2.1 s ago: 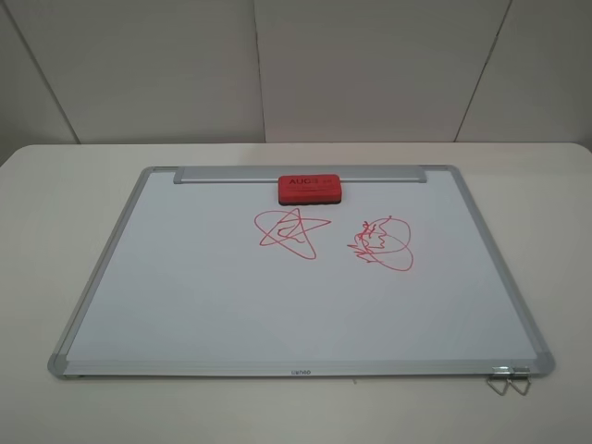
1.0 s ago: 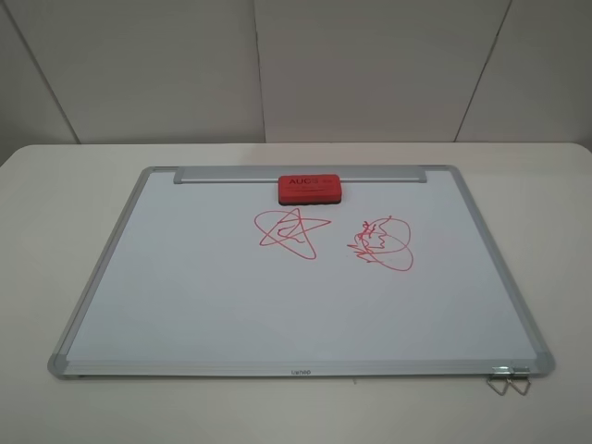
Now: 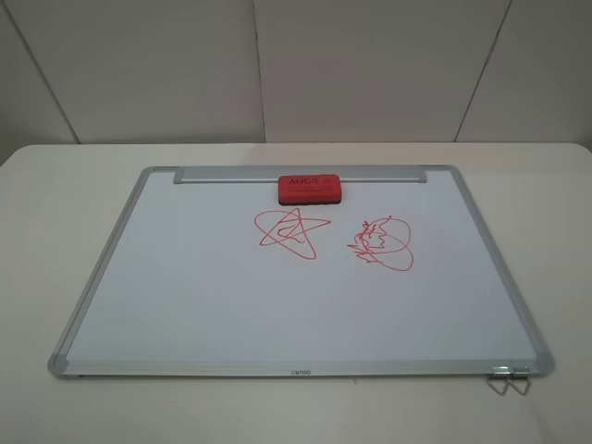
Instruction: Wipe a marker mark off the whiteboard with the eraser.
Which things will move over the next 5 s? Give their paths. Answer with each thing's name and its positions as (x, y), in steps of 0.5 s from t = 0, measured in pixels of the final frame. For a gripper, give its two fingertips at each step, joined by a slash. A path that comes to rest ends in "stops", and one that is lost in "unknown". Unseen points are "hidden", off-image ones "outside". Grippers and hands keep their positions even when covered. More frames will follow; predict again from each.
red whiteboard eraser: (310, 190) (310, 190) (310, 190) (310, 190) (310, 190) (310, 190) (310, 190) (309, 190) (308, 189) (306, 186) (281, 195)
black robot gripper: outside (467, 192)/(465, 179) (385, 181)/(385, 169) (346, 186)/(347, 168) (306, 191)/(310, 167) (312, 201)/(313, 176) (313, 208)/(314, 182) (313, 206)/(314, 183) (306, 201)/(316, 183) (296, 196)/(320, 182) (262, 204)/(296, 194)

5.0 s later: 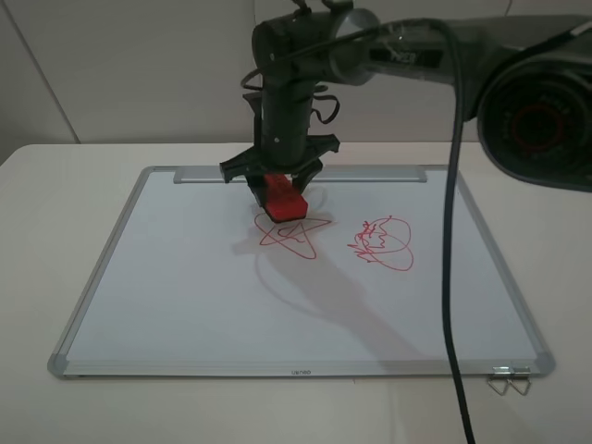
red whiteboard eraser: (281, 195) (256, 225) (253, 229) (279, 220) (310, 208) (303, 215) (279, 230) (247, 252) (260, 247) (303, 224) (327, 213)
black robot gripper: (262, 204)/(296, 194) (236, 235)/(273, 224) (235, 240)/(271, 227) (261, 229)/(296, 217) (293, 217)/(327, 206) (287, 224)/(320, 211) (264, 241)/(297, 225) (233, 265)/(266, 245) (245, 260)/(279, 240) (289, 235)/(321, 219) (312, 222)/(345, 208)

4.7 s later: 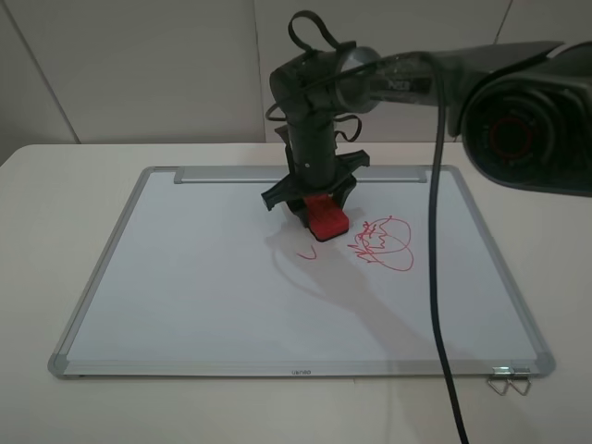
red whiteboard eraser: (321, 215) (330, 213) (328, 236) (326, 260) (369, 296) (342, 264) (331, 221) (327, 210) (279, 238) (282, 239) (317, 217)
black robot gripper: (306, 225)/(339, 210) (314, 222)/(349, 208) (312, 247)/(346, 231) (309, 272)/(344, 253) (352, 312)/(388, 287) (326, 276)/(361, 257) (315, 228)/(349, 216) (311, 218)/(344, 205) (262, 250)/(295, 232) (266, 251)/(298, 232) (301, 227)/(332, 211)

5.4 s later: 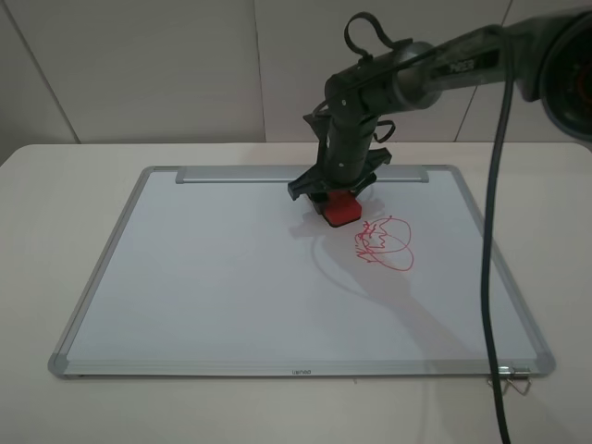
red whiteboard eraser: (335, 203) (300, 221) (309, 209) (398, 226) (466, 280) (474, 299) (474, 305) stops
black robot gripper: (319, 212)/(351, 199) (284, 232)/(317, 216) (291, 220)/(327, 203) (377, 235)/(420, 222) (442, 285)/(491, 277) (450, 306)/(499, 299) (453, 299)/(507, 292) (458, 270)/(523, 263) (463, 241)/(539, 235) outside outside

